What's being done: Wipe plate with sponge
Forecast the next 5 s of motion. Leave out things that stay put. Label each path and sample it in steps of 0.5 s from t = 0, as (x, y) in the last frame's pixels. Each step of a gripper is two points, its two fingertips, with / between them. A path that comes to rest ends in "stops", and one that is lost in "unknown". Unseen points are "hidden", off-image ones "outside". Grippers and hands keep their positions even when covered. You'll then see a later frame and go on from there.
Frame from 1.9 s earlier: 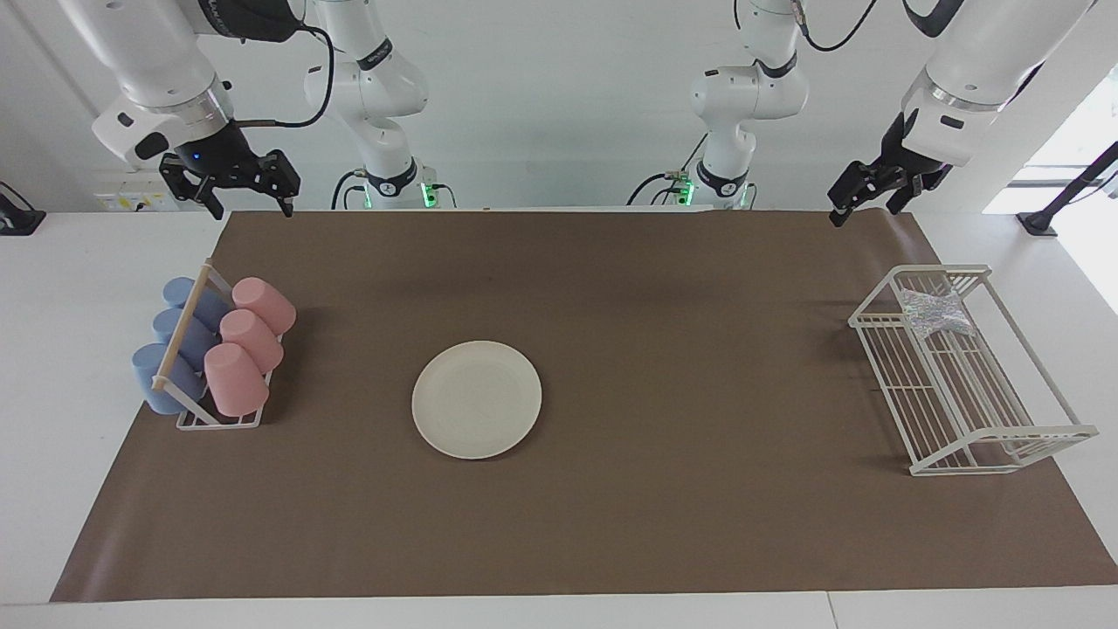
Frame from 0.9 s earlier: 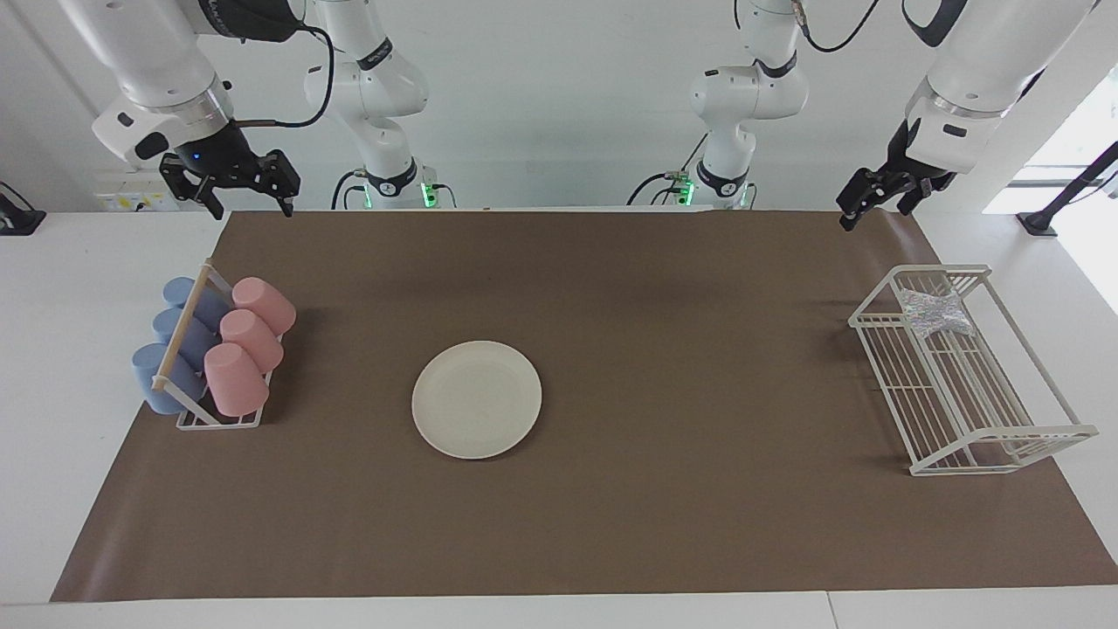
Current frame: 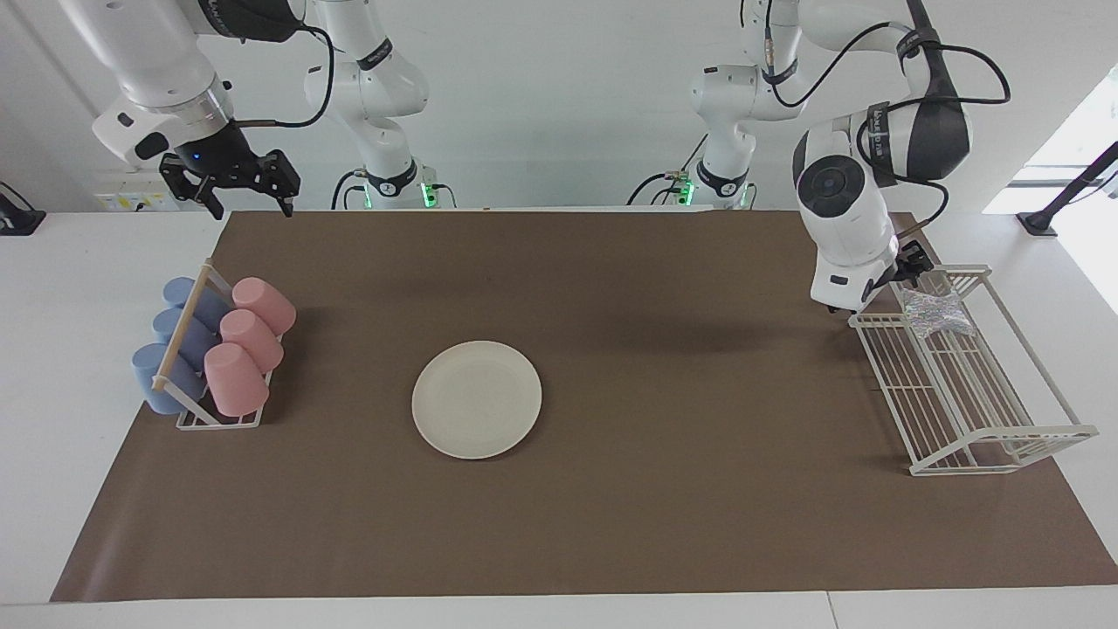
silver mesh sponge: (935, 313) (935, 313) (935, 313) (936, 313) (938, 311) (935, 304) (851, 301) (779, 279) (685, 229) (618, 211) (593, 216)
robot's left gripper: (856, 306)/(912, 281) (879, 321)/(934, 295) (893, 320)/(946, 294) (906, 316)/(931, 303) (918, 310)/(920, 309) (931, 302)/(933, 301) (858, 294)/(859, 293) (801, 269)/(802, 268) (710, 216)/(710, 216) (626, 199)/(626, 200) (605, 202)/(605, 203)
robot's right gripper: (222, 215)/(287, 213) (222, 215)/(287, 213) (222, 215)/(287, 213) (222, 215)/(287, 213) (222, 215)/(287, 213) (220, 213)/(283, 219) (283, 204)/(320, 235) (334, 205)/(347, 244) (361, 206)/(370, 246) (463, 193)/(473, 232) (546, 186)/(554, 225)

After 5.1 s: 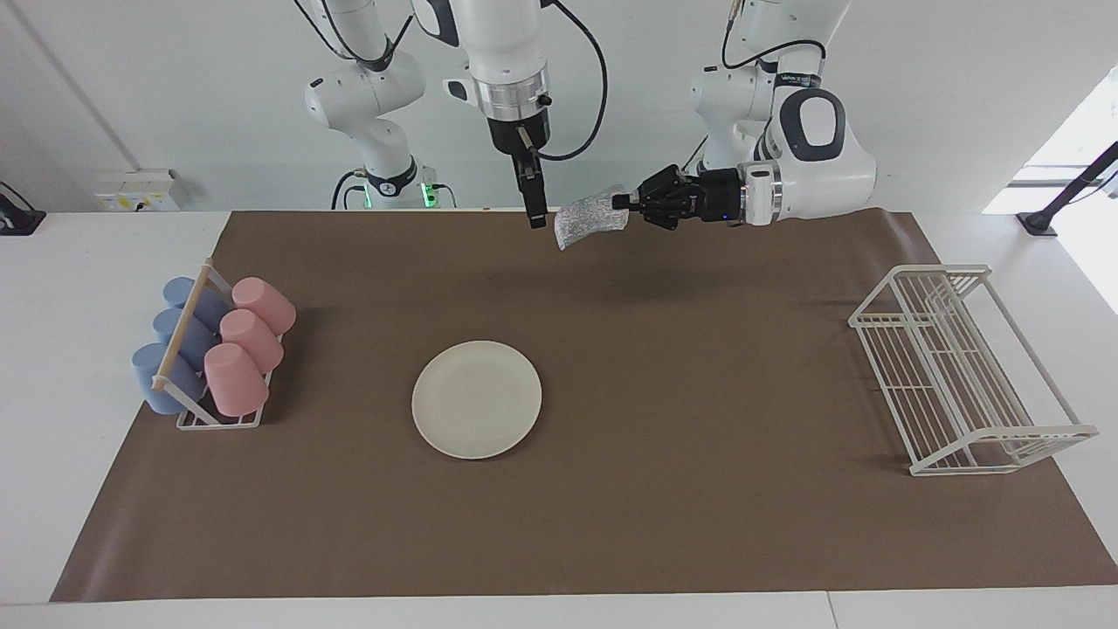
silver mesh sponge: (590, 217) (578, 215) (575, 215) (574, 214) (573, 214) (540, 262) (502, 341) (483, 382) (464, 392) (501, 384) (475, 396)
robot's left gripper: (600, 202)/(601, 203) (598, 202)/(598, 203) (598, 202)/(598, 203) (595, 200)/(595, 201) (593, 194)/(594, 200) (605, 184)/(617, 214) (654, 224)/(677, 245) (699, 247)/(731, 260) (754, 260)/(790, 262) (784, 260)/(820, 259) (787, 259)/(823, 259)
robot's right gripper: (553, 185)/(560, 224) (561, 190)/(570, 229) (560, 189)/(569, 227) (567, 205)/(571, 217) (569, 211)/(570, 214) (528, 273)/(529, 276) (497, 353)/(498, 355) (490, 382)/(491, 385) (451, 397)/(453, 399) (503, 383)/(504, 386) (458, 400)/(460, 403)

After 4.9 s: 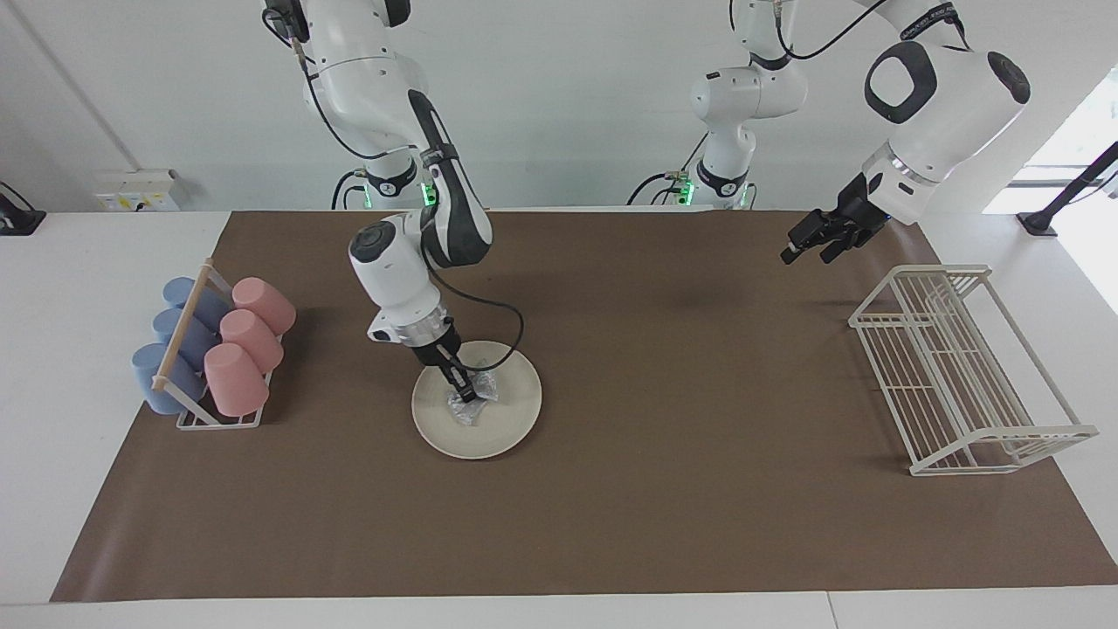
silver mesh sponge: (473, 397) (484, 391) (523, 377) (493, 346) (526, 280) (560, 261) (566, 264) (566, 265) (566, 267) (568, 265) (618, 275)
robot's left gripper: (787, 259)/(823, 259) (786, 259)/(822, 259) (785, 259)/(821, 259) (776, 259)/(812, 258) (697, 235)/(722, 241) (652, 208)/(667, 224) (618, 227)/(635, 250) (582, 237)/(602, 259) (583, 250)/(586, 252) (584, 246)/(585, 247) (646, 263)/(647, 264)
robot's right gripper: (465, 399)/(466, 401) (489, 390)/(491, 393) (520, 382)/(522, 384) (483, 340)/(484, 343) (515, 268)/(517, 271) (561, 261)/(562, 264) (560, 265)/(562, 268) (560, 265)/(562, 268) (560, 266)/(562, 269) (548, 258)/(554, 268) (421, 249)/(459, 280)

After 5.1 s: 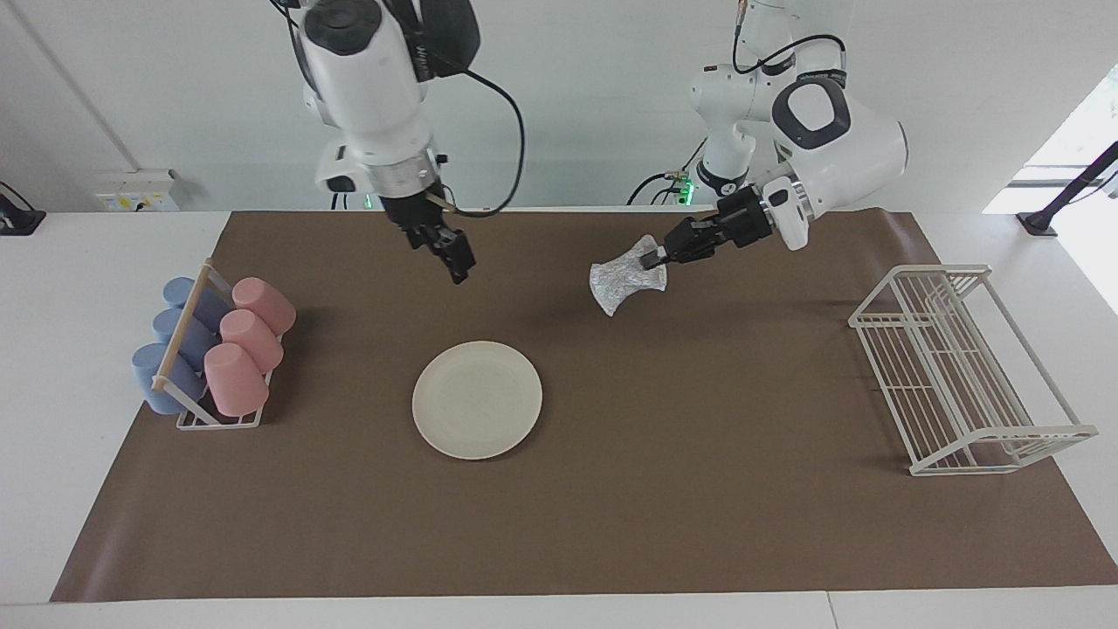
silver mesh sponge: (625, 276) (753, 276) (867, 267) (959, 256) (988, 274) (967, 332) (954, 338) (949, 339) stops
robot's left gripper: (663, 266)/(663, 267) (767, 264)/(768, 264) (870, 252)/(872, 251) (962, 232)/(965, 231) (972, 290)/(975, 290) (951, 322)/(953, 321) (937, 331)/(942, 329) (918, 337)/(959, 321) (904, 339)/(963, 313) (912, 305)/(975, 277) (865, 230)/(919, 215)
robot's right gripper: (387, 246)/(429, 275) (296, 236)/(353, 246) (262, 231)/(325, 233) (252, 229)/(316, 227) (232, 230)/(295, 228) stops

